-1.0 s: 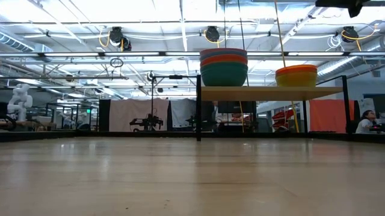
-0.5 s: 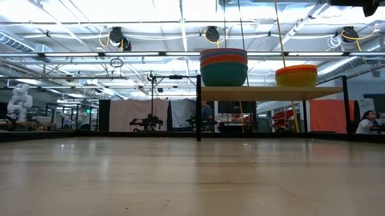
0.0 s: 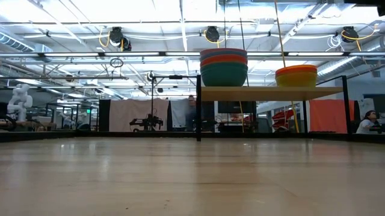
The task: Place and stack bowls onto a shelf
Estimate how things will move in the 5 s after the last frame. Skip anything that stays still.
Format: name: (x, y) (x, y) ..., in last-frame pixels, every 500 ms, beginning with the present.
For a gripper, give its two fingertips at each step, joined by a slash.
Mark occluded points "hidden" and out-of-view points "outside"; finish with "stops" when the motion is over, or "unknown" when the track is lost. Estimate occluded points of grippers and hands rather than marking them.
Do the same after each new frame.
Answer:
robot's left gripper: outside (32, 12)/(32, 12) (30, 26)/(30, 25) (46, 26)/(45, 25) (69, 15)/(69, 14) (89, 21)/(89, 20) (93, 33)/(92, 33) (92, 36)/(92, 35) (91, 45)/(91, 45) (90, 61)/(90, 61) (84, 78)/(83, 77)
robot's right gripper: (343, 8)/(343, 8) (346, 13)/(346, 13) (350, 22)/(350, 22) (352, 23)/(352, 23) (346, 3)/(346, 3) (324, 10)/(324, 10) (308, 25)/(308, 25) (296, 43)/(296, 43) (292, 58)/(292, 58) (291, 66)/(291, 66) (289, 79)/(289, 79)

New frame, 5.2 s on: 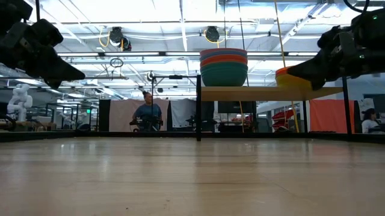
robot's right gripper: (288, 84)/(288, 84) (297, 75)/(297, 75) (309, 70)/(309, 70) stops

